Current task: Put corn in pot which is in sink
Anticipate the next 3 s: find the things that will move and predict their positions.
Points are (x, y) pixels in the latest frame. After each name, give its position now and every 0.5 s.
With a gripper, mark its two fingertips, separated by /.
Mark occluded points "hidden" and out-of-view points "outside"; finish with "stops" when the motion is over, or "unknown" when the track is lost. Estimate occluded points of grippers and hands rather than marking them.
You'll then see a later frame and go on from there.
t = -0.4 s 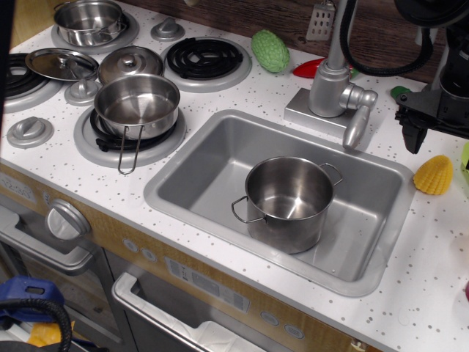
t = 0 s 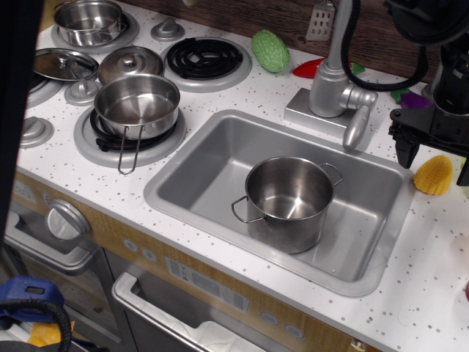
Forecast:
yellow toy corn: (434, 175) (432, 175) (431, 175) (420, 169) (404, 159) (350, 163) (296, 168)
black robot gripper: (405, 168)/(462, 186) (407, 171)/(458, 185) (409, 173)/(453, 185) (400, 168)/(440, 180) (383, 157)/(421, 172) (331, 161)/(366, 175) (278, 165)/(311, 178)

